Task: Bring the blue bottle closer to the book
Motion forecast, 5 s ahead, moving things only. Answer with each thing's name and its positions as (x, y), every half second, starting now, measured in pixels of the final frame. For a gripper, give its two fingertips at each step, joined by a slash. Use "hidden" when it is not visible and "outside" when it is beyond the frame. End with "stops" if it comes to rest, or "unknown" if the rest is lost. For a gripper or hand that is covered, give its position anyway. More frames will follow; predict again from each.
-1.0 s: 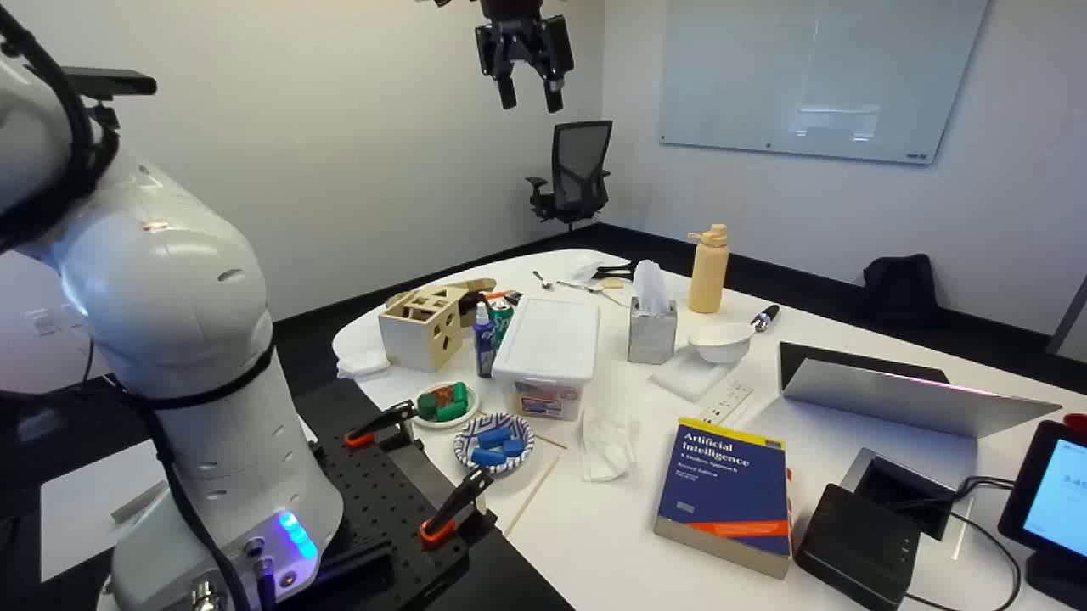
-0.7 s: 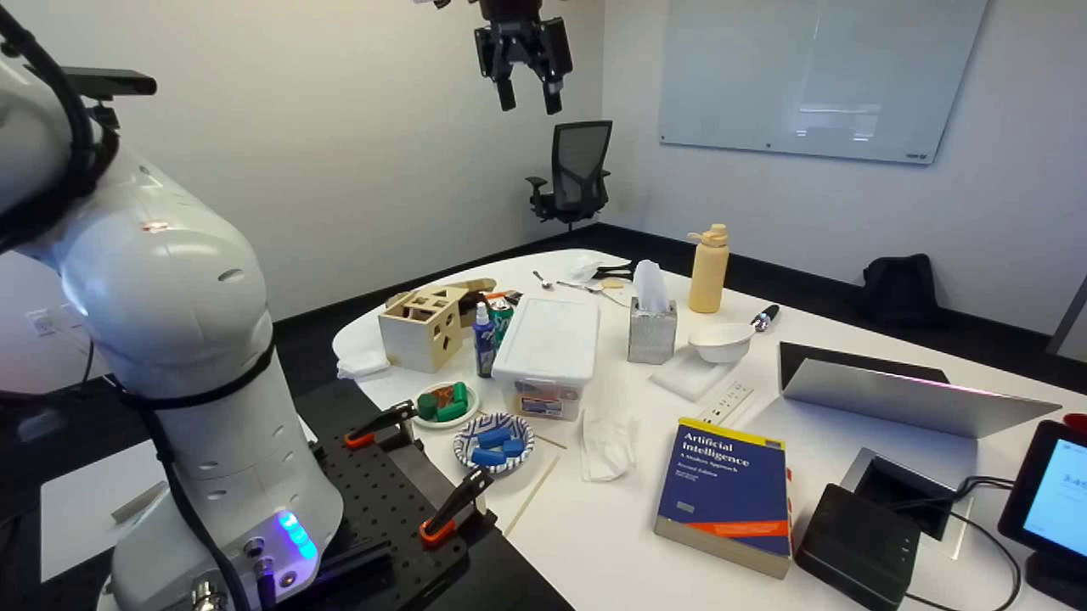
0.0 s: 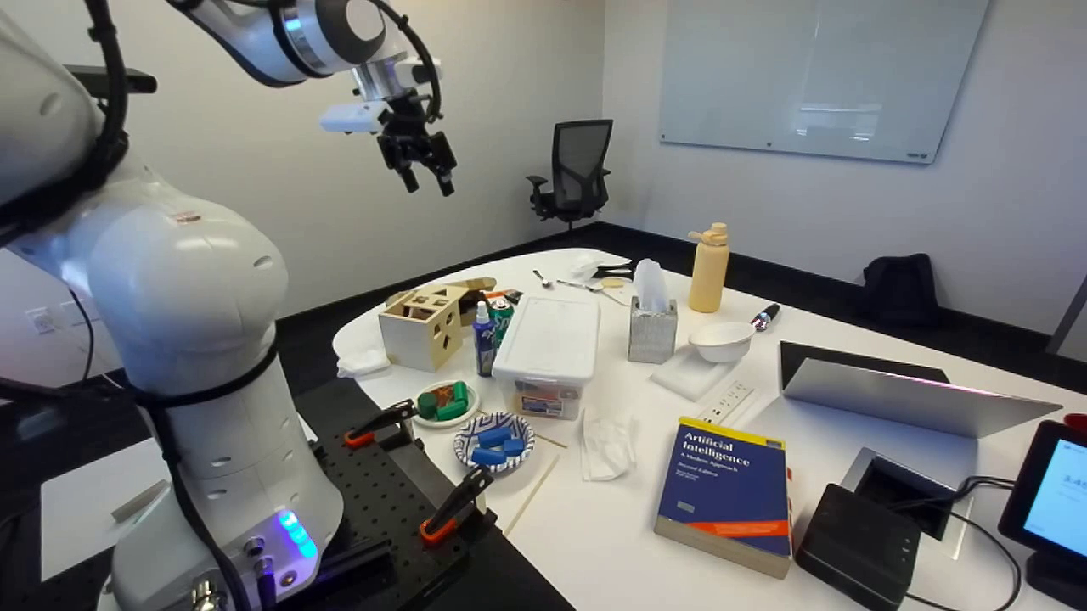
blue spray bottle: (484, 343) (484, 343) (484, 343) (484, 343) (484, 343) (484, 343) (484, 343) (484, 339) (483, 334) (482, 330) (527, 301)
gripper: (450, 194)/(417, 190) (416, 261)/(386, 258) (462, 291)/(435, 286) (471, 306)/(448, 298) (485, 308)/(464, 299) (484, 317)/(466, 307) (490, 320)/(472, 309) (484, 324)/(474, 318) (486, 323)/(480, 319) (483, 312)/(477, 308) (501, 264)/(495, 262)

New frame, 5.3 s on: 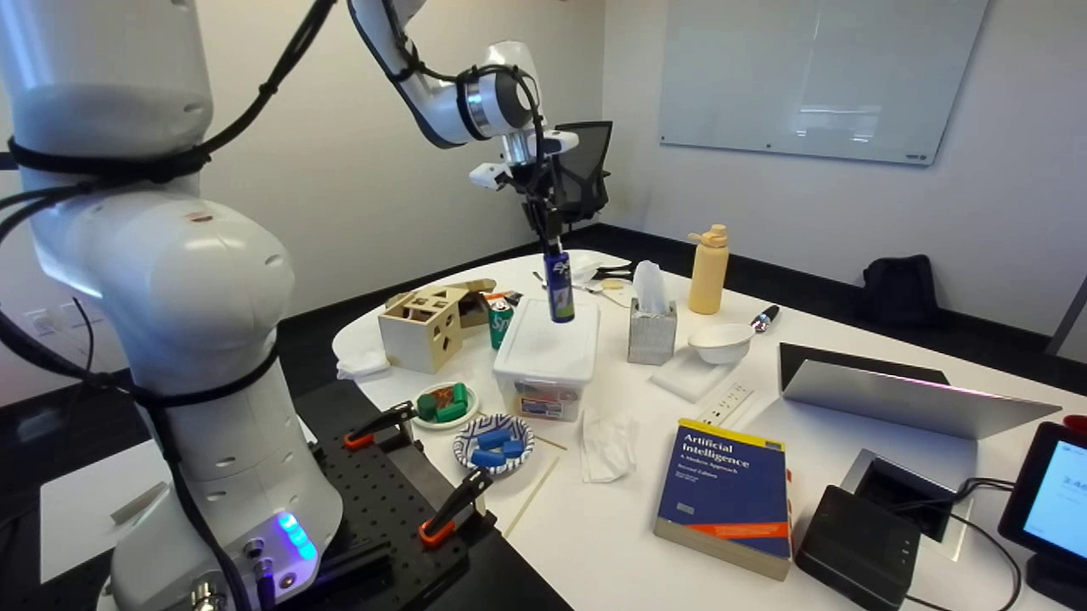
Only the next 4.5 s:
blue spray bottle: (559, 280) (640, 356) (707, 430) (732, 474) (755, 516) (763, 545) (766, 558) stops
gripper: (556, 254)/(549, 251) (655, 307)/(649, 303) (703, 399)/(699, 391) (735, 461)/(731, 449) (767, 488)/(763, 473) (778, 525)/(775, 508) (773, 528)/(770, 510) (771, 530)/(761, 486) (695, 439)/(676, 397) (610, 345)/(582, 321)

